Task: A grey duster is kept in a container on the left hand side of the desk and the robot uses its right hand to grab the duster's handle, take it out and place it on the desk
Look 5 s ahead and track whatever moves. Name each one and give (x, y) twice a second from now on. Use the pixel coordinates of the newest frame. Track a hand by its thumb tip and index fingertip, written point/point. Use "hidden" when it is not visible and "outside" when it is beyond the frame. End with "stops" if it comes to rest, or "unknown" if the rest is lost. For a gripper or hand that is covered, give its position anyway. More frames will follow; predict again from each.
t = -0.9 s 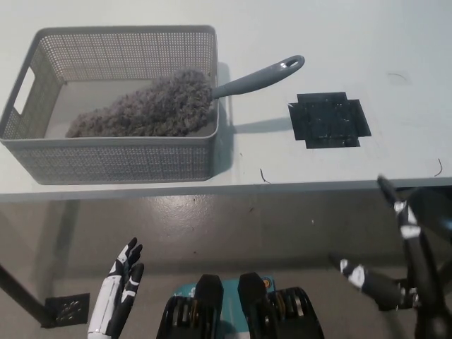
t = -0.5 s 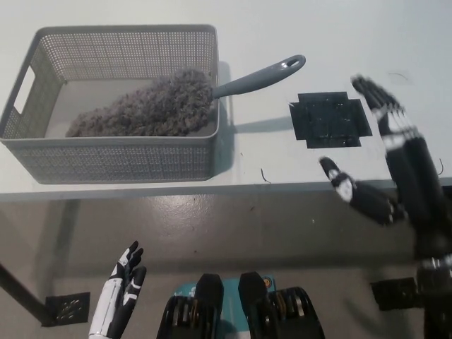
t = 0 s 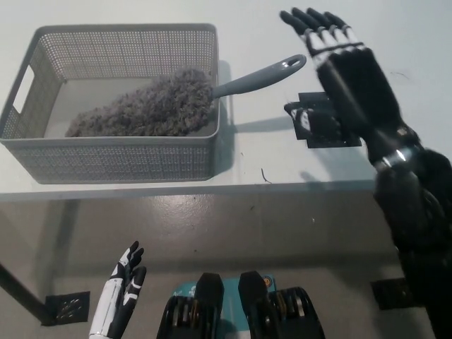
grey fluffy duster: (173, 102) (173, 102) (173, 102) (173, 102) (166, 102) (161, 101) (160, 99) (171, 49) (237, 6) (309, 5) (350, 19)
left robot hand: (143, 267)/(137, 242) (148, 259)/(140, 228) (147, 258)/(140, 227) (148, 257)/(140, 225) (151, 254)/(142, 221) (154, 252)/(143, 219) (151, 250)/(143, 218) (152, 248)/(144, 216) (156, 247)/(147, 214) (155, 247)/(148, 214) (150, 252)/(142, 220)
right robot hand: (285, 107)/(281, 13) (288, 100)/(261, 16) (284, 94)/(258, 12) (278, 98)/(253, 19) (268, 107)/(243, 37) (261, 98)/(240, 53) (266, 93)/(250, 67) (273, 81)/(267, 55) (287, 56)/(284, 36) (362, 64)/(361, 43) (424, 85)/(427, 62)

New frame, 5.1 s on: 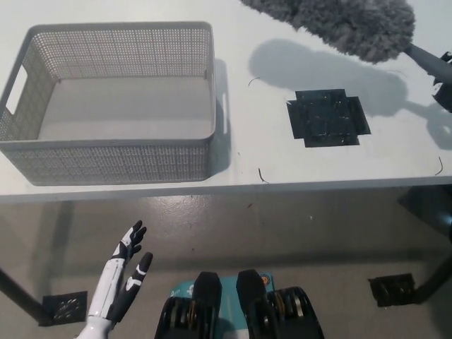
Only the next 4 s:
grey fluffy duster: (357, 23) (339, 47) (332, 85) (332, 91) (329, 111) (329, 111) (329, 111) (333, 111) (328, 112)
left robot hand: (149, 253)/(141, 221) (143, 254)/(136, 222) (140, 251)/(133, 220) (145, 252)/(134, 220) (148, 253)/(135, 221) (153, 256)/(136, 225) (153, 256)/(136, 226) (147, 256)/(137, 229) (146, 254)/(139, 228)
right robot hand: (435, 90)/(439, 66) (443, 92)/(441, 65) (445, 90)/(433, 64) (438, 105)/(426, 47) (422, 141)/(417, 83) (393, 157)/(397, 100) (356, 126)/(366, 58) (282, 200)/(292, 111) (281, 283)/(305, 184)

